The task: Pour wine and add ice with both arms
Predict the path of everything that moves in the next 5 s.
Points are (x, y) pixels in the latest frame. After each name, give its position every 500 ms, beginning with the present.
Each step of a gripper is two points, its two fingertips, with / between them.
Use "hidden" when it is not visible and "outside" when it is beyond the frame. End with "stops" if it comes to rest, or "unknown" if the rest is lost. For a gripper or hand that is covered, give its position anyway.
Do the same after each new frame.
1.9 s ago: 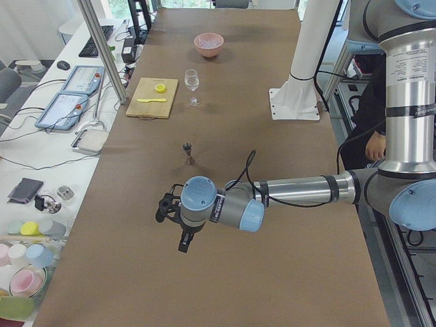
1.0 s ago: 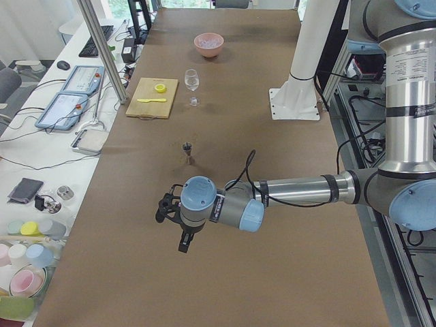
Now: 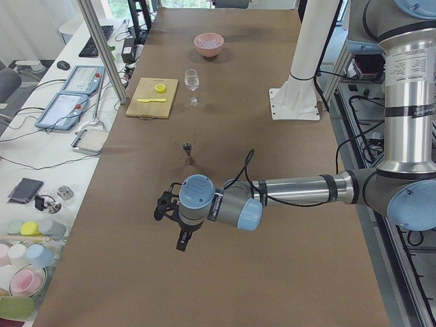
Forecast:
robot's left gripper: (183, 244)/(192, 220) (181, 248)/(191, 224) (178, 220)/(183, 196) (191, 162)/(188, 141) (204, 142)/(197, 127) (213, 133)/(205, 121) (208, 143)/(199, 132) (209, 152)/(200, 140) (209, 153)/(199, 143) (203, 156)/(193, 147) (196, 160)/(186, 150)

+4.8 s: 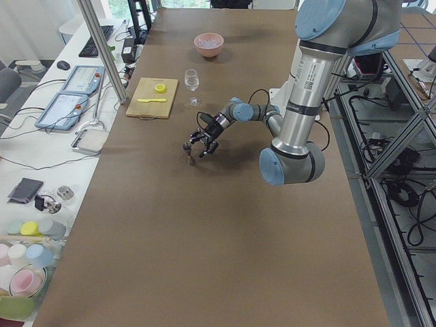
steel jigger: (188, 153) (188, 153) (188, 153) (188, 153) (180, 135) (176, 112) (172, 88) (172, 68) (182, 69) (192, 69) (200, 69)
robot's left gripper: (199, 157)/(188, 148) (195, 161)/(184, 152) (192, 162)/(182, 154) (185, 160)/(182, 158) (179, 144)/(176, 141) (161, 117)/(160, 114) (160, 91)/(160, 88) (167, 70)/(168, 67) (183, 70)/(185, 68) (194, 78)/(197, 75) (196, 73)/(199, 72)

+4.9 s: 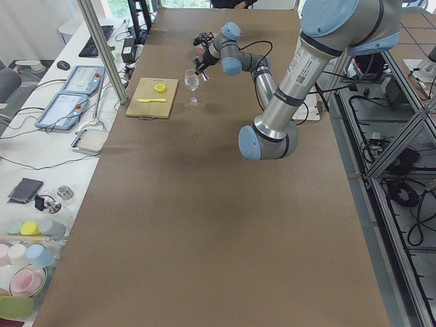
steel jigger: (200, 69) (199, 66) (198, 63) (197, 63) (197, 64) (196, 64) (195, 65) (191, 68) (184, 74) (177, 81) (174, 104)
robot's left gripper: (196, 75)/(199, 73) (196, 70)/(199, 68) (195, 70)/(198, 69) (191, 72)/(194, 71) (192, 73)/(195, 72) (192, 71)/(196, 71) (191, 71)/(195, 72) (189, 68)/(192, 69) (186, 70)/(189, 71) (173, 87)/(176, 88) (164, 110)/(167, 110)

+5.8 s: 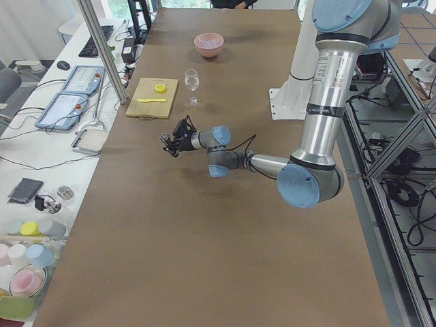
steel jigger: (168, 144) (169, 149) (170, 153) (174, 153) (177, 154) (179, 153) stops
robot's left gripper: (164, 150)/(166, 146) (161, 157)/(162, 153) (166, 155)/(168, 151) (170, 156)/(171, 152) (170, 158)/(171, 154) (173, 157)/(175, 153) (174, 156)/(175, 152) (173, 157)/(175, 150) (174, 160)/(179, 146) stops

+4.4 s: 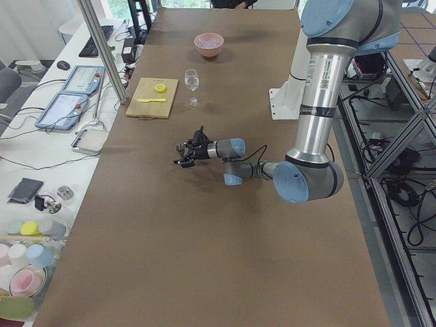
robot's left gripper: (174, 161)/(179, 147) (175, 162)/(180, 148) (177, 162)/(182, 148) (181, 159)/(186, 145) (189, 159)/(194, 145) (197, 146)/(201, 132) (197, 138)/(202, 126) (177, 135)/(185, 126) (158, 148)/(167, 133) (154, 152)/(166, 137) (151, 152)/(162, 137)
robot's right gripper: (216, 5)/outside (216, 5)/outside (216, 5)/outside (216, 5)/outside (216, 5)/outside (216, 5)/outside (212, 5)/(213, 0) (203, 17)/(203, 12) (205, 32)/(204, 25) (207, 38)/(205, 31) (206, 43)/(203, 35)

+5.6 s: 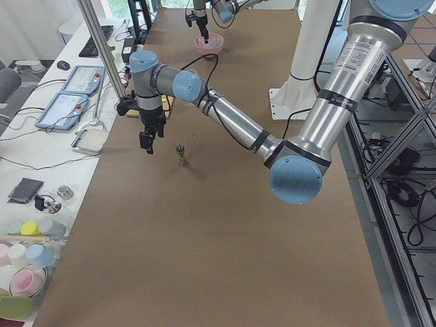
clear ice cube: (209, 44) (209, 44) (209, 44) (210, 44) (206, 41) (201, 38) (196, 34) (190, 45) (188, 56) (189, 63) (190, 67)
robot's left gripper: (151, 153)/(161, 138) (150, 154)/(160, 138) (149, 154)/(159, 138) (149, 154)/(159, 138) (148, 153)/(158, 138) (147, 154)/(157, 138) (146, 154)/(156, 138) (145, 158)/(155, 142) (146, 162)/(155, 145) stops
robot's right gripper: (207, 45)/(203, 38) (209, 47)/(206, 41) (210, 47)/(207, 43) (210, 46)/(209, 42) (209, 45)/(208, 44) (205, 36)/(204, 35) (196, 33)/(196, 32) (189, 44)/(189, 43) (185, 63)/(186, 63) (187, 70)/(188, 69) (188, 70)/(189, 69)

